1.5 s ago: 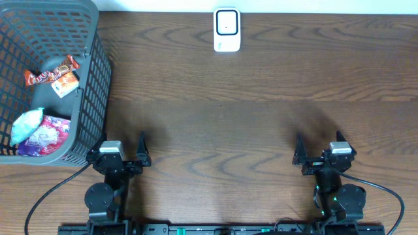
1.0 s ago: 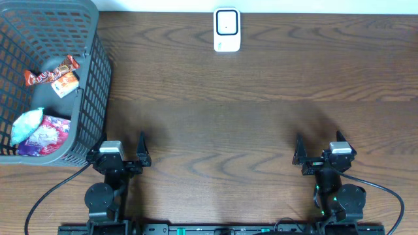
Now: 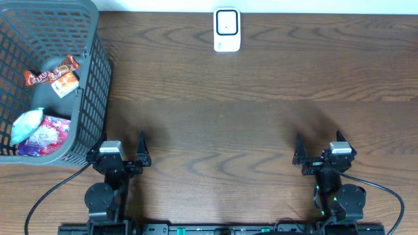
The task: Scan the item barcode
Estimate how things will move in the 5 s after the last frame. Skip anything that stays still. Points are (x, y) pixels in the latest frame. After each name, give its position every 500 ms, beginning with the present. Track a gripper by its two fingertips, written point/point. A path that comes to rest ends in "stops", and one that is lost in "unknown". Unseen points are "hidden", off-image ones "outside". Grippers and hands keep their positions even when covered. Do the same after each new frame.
left gripper: (104, 133)/(142, 132) (104, 133)/(142, 132) (104, 133)/(142, 132) (108, 133)/(145, 133) (124, 129)/(159, 138) (126, 107)/(160, 132) (85, 35)/(111, 59) (61, 30)/(85, 48) (49, 70)/(73, 79) (39, 105)/(64, 107) (42, 122)/(64, 121)

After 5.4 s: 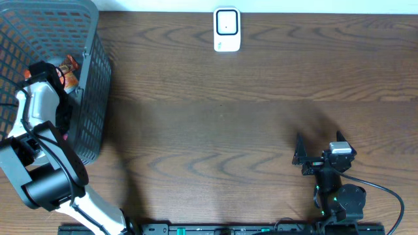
purple and red packet: (44, 136) (24, 80) (17, 30) (104, 19) (201, 59) (240, 93) (247, 99) stops
light teal pouch: hidden hidden (53, 130) hidden (62, 131) stops
left gripper: (49, 129)/(60, 129) (26, 78)/(37, 82) (16, 33)/(27, 39) (101, 22)/(110, 31) (198, 59)/(209, 65) (234, 89)/(253, 90) (190, 34)/(203, 54) (65, 37)/(79, 54) (40, 95)/(59, 89) (46, 121)/(67, 109) (53, 132)/(72, 121)

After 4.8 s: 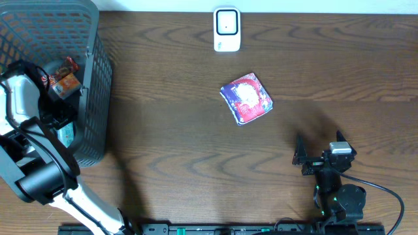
purple and red packet: (247, 99) (247, 99) (247, 99) (247, 99) (247, 99) (249, 99) (266, 98) (272, 97) stops
light teal pouch: (62, 131) (62, 132) (91, 98) (134, 45) (176, 58) (217, 101) (231, 96) (232, 97) stops
left gripper: (51, 132)/(73, 119) (56, 132)/(69, 125) (87, 98)/(95, 97) (130, 45)/(136, 52) (173, 56)/(180, 61) (215, 96)/(222, 95) (228, 93)/(236, 90) (223, 94)/(240, 89) (160, 68)/(182, 70) (45, 16)/(59, 35) (46, 43)/(54, 65)

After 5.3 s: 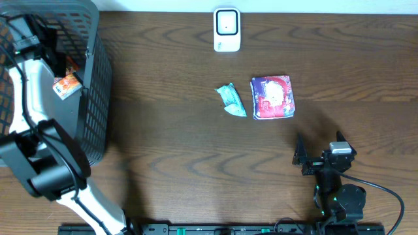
small orange pack: (67, 86) (68, 86) (69, 86) (69, 86) (69, 86) hidden hidden hidden hidden (202, 74) (211, 95)
left gripper: (57, 55)/(61, 76) (73, 60)/(73, 84) (72, 61)/(72, 82) (73, 61)/(72, 82) (78, 70)/(74, 92) (77, 75)/(74, 93) (85, 77)/(83, 92) (129, 70)/(129, 86) (173, 64)/(175, 81) (201, 68)/(208, 80) (204, 86)/(220, 88)

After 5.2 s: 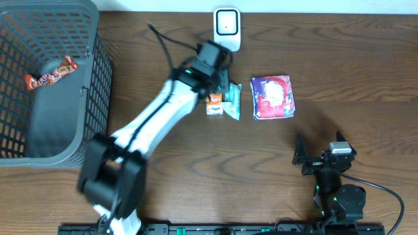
red-brown candy bar: (53, 75) (53, 75) (53, 75) (53, 75) (53, 75) (53, 76) (53, 76) (61, 93) (31, 50) (2, 10) (84, 36)
left gripper: (206, 94)/(225, 91) (135, 73)/(149, 82) (65, 51)/(73, 72) (58, 41)/(63, 73) (62, 50)/(57, 80) (64, 59)/(55, 87) (67, 68)/(56, 94) (68, 82)/(63, 95) (34, 45)/(36, 56) (2, 12)/(9, 20) (82, 37)/(89, 42)

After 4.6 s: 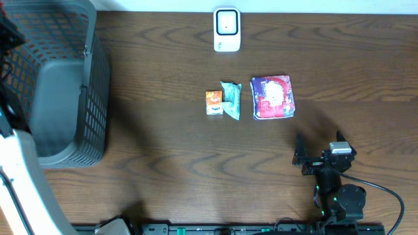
red-brown candy bar: (1, 9) (105, 43) (188, 76) (187, 99) stops
left gripper: (0, 12)/(5, 20) (103, 43)/(110, 47) (185, 74)/(194, 74) (182, 91)/(194, 90) (171, 85)/(185, 91) (167, 91)/(172, 111) stops
right gripper: (299, 134)/(339, 131) (299, 134)/(339, 131) (299, 134)/(339, 131) (299, 134)/(339, 131) (299, 134)/(339, 131) (294, 135)/(330, 129) (291, 146)/(317, 125) (297, 130)/(334, 107) (285, 103)/(303, 95) (280, 88)/(285, 88) (284, 95)/(289, 94)

